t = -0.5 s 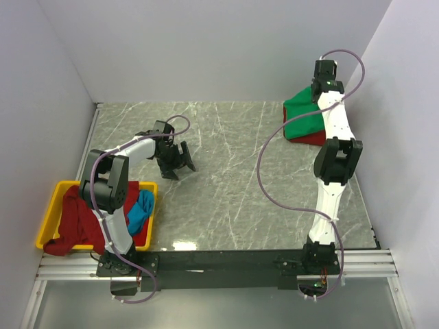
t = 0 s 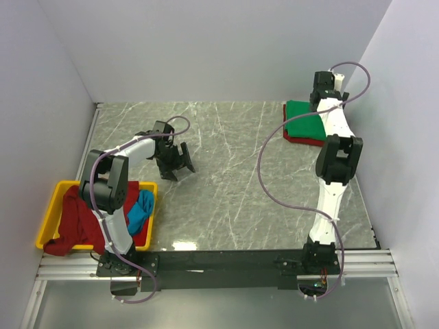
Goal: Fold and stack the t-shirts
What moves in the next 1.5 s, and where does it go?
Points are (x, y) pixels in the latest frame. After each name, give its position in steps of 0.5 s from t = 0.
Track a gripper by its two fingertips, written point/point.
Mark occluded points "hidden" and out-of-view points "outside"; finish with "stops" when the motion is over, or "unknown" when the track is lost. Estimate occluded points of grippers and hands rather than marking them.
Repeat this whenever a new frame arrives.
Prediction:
robot's left gripper: (178, 179)/(194, 171) (174, 160)/(191, 153) (160, 162)/(178, 154) (148, 172)/(166, 163)
robot's right gripper: (320, 111)/(339, 116) (311, 110)/(332, 118) (257, 155)/(278, 160) (251, 168)/(271, 172)

